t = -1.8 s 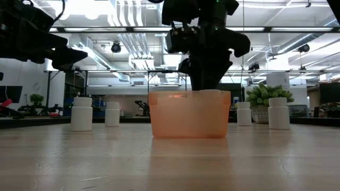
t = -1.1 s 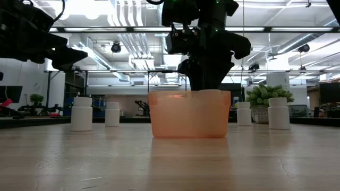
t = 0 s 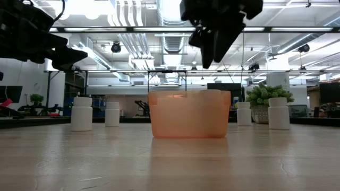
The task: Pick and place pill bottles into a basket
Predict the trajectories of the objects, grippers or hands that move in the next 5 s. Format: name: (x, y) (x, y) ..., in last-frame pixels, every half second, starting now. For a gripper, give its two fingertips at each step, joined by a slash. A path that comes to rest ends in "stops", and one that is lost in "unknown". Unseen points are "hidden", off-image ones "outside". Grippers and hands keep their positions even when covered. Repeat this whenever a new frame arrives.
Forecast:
robot's right gripper: (217, 61)/(207, 67) (247, 55)/(239, 62) (258, 61)/(258, 66) (274, 74)/(277, 76) (266, 75)/(276, 76) (272, 87)/(284, 87) (267, 90)/(278, 91) (272, 96)/(283, 97) (273, 104)/(285, 104) (273, 104)/(281, 104) (270, 102)/(277, 102)

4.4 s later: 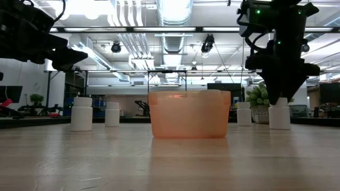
white pill bottle: (279, 114) (277, 114) (265, 101) (251, 86) (236, 71) (215, 69) (201, 75) (200, 81) (199, 90) (200, 98) hidden
robot's right gripper: (273, 104)/(283, 104) (272, 104)/(279, 104) (261, 91)/(266, 92) (248, 74)/(252, 78) (237, 55)/(240, 60) (212, 56)/(213, 60) (203, 66)/(203, 69) (198, 68)/(199, 71) (202, 78)/(202, 80) (202, 89)/(202, 90) (201, 105)/(201, 104)

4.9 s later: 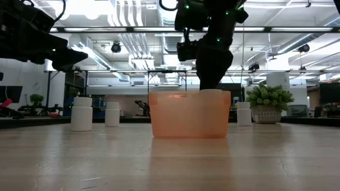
robot's right gripper: (202, 104)/(201, 104) (201, 103)/(201, 103) (200, 103)/(201, 103) (199, 90)/(200, 91) (206, 71)/(204, 74) (221, 72)/(226, 73) (227, 77)/(234, 78) (235, 81)/(242, 81) (237, 90)/(244, 90) (237, 98)/(244, 98) (240, 105)/(247, 105)

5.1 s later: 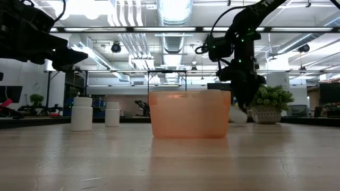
white pill bottle: (236, 115) (224, 119) (223, 119) (223, 119) (221, 119) (220, 112) (221, 97) (226, 84) (223, 65) (218, 47) (214, 32)
robot's left gripper: (84, 59)/(65, 50) (84, 59)/(65, 50) (84, 59)/(65, 50) (84, 59)/(65, 50) (84, 59)/(65, 50) (84, 59)/(65, 50) (84, 59)/(65, 50) (84, 59)/(65, 50) (86, 52)/(68, 41) outside outside
robot's right gripper: (241, 107)/(247, 106) (240, 108)/(246, 107) (232, 106)/(233, 105) (227, 107)/(227, 107) (229, 126)/(228, 125) (220, 121)/(221, 120) (223, 105)/(224, 105) (228, 95)/(229, 91) (232, 72)/(234, 65) (216, 59)/(217, 53) (212, 44)/(213, 39)

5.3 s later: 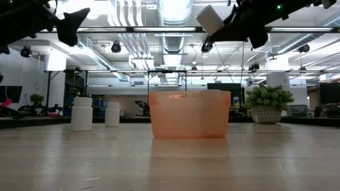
white pill bottle: (212, 23) (212, 21) (217, 31) (215, 36) (212, 39) (202, 41) (190, 38) (191, 26) (191, 23) (191, 22) (194, 11)
robot's left gripper: (93, 12)/outside (117, 5)/outside (161, 1)/(160, 8) (181, 2)/(185, 13) outside/(192, 4) (190, 1)/(192, 3) (187, 12)/(187, 14) (187, 13)/(187, 15) (187, 12)/(187, 14) (187, 13)/(187, 14) (190, 3)/(192, 2)
robot's right gripper: (210, 40)/(211, 35) (212, 39)/(211, 37) (219, 48)/(217, 46) (222, 49)/(218, 47) (223, 53)/(219, 51) (203, 56)/(200, 53) (194, 55)/(191, 51) (195, 45)/(192, 42) (194, 42)/(191, 40) stops

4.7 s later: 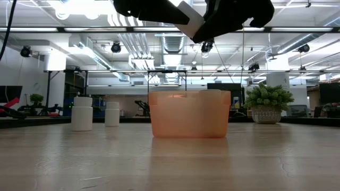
white pill bottle: (191, 22) (194, 7) (194, 1) hidden hidden hidden hidden hidden hidden hidden hidden
robot's left gripper: (187, 12)/(188, 13) outside outside outside outside outside outside outside outside outside outside
robot's right gripper: (194, 42)/(191, 40) (193, 34)/(188, 32) (206, 8)/outside outside outside outside outside outside outside outside outside

